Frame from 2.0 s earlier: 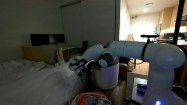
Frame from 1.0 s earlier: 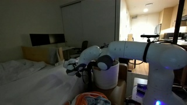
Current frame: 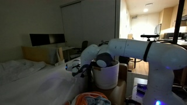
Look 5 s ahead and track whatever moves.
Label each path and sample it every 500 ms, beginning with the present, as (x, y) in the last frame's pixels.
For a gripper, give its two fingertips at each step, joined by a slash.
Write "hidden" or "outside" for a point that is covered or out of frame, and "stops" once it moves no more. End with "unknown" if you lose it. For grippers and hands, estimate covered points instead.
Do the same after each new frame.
gripper: (93, 69)/(89, 69) (96, 69)/(92, 69) (96, 70)/(94, 70) (93, 69)/(90, 68) (92, 71)/(87, 71) (92, 71)/(87, 70) (90, 68)/(86, 68) (86, 69)/(80, 70) (86, 73)/(81, 74) (90, 77)/(86, 77) (96, 72)/(92, 71)

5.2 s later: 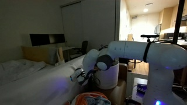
gripper: (97, 70)/(93, 70) (96, 70)/(92, 70) (92, 73)/(87, 73) (92, 72)/(87, 72) (92, 73)/(87, 73) (92, 73)/(87, 74) (92, 74)/(88, 75) (92, 75)/(87, 75) (93, 73)/(89, 73) (95, 71)/(90, 72) (93, 70)/(88, 71)

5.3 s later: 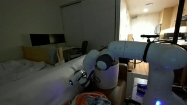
black garment: (96, 69) (96, 69) (96, 69) (96, 70) (93, 71) (93, 68) (95, 64) (98, 60) (101, 58) (104, 58) (105, 58)
gripper: (93, 70)/(88, 71) (92, 70)/(90, 71) (91, 70)/(91, 71) (90, 69)/(90, 69) (84, 66)/(84, 66) (84, 60)/(84, 60) (88, 51)/(88, 51) (96, 45)/(96, 45) (102, 41)/(102, 41) (107, 41)/(107, 41) (110, 42)/(110, 42)

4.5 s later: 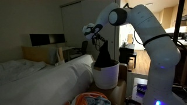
black garment: (104, 58) (105, 59) (105, 61) (105, 63) (105, 67) stops
gripper: (107, 41)/(107, 41) (110, 43)/(110, 43) (109, 49)/(109, 49) (111, 51)/(111, 50) (111, 50)/(111, 50) (108, 49)/(107, 49) (101, 47)/(98, 47) (94, 47)/(89, 48) (89, 55)/(84, 56) (89, 56)/(83, 58) (91, 49)/(85, 51)

